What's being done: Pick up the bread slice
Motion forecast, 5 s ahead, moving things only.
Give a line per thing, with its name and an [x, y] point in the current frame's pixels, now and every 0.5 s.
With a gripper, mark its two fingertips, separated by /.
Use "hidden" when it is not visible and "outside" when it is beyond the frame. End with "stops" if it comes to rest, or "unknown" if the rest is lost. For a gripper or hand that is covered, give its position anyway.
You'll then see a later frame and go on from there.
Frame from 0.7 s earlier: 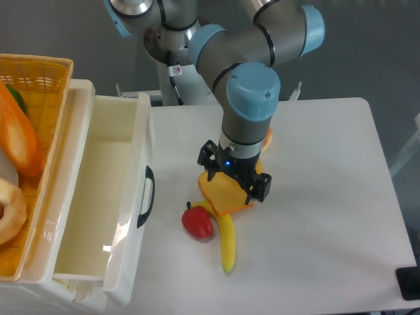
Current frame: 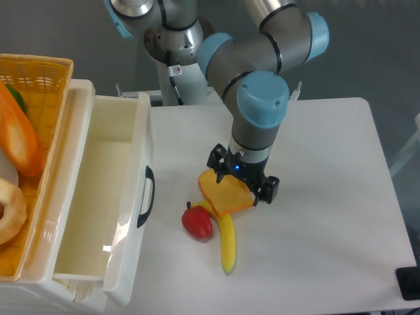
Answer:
bread slice: [226, 192] [226, 192] [226, 192] [226, 192] [226, 192] [226, 191] [225, 189] [221, 186] [215, 183] [218, 185] [234, 186]
gripper: [255, 200]/[221, 179] [253, 209]/[222, 189] [251, 209]/[221, 189] [244, 207]/[215, 187] [234, 209]/[206, 190] [233, 211]/[205, 191] [232, 211]/[205, 191] [229, 209]/[206, 192] [218, 203]/[218, 203] [220, 204]/[220, 204] [227, 202]/[227, 202]

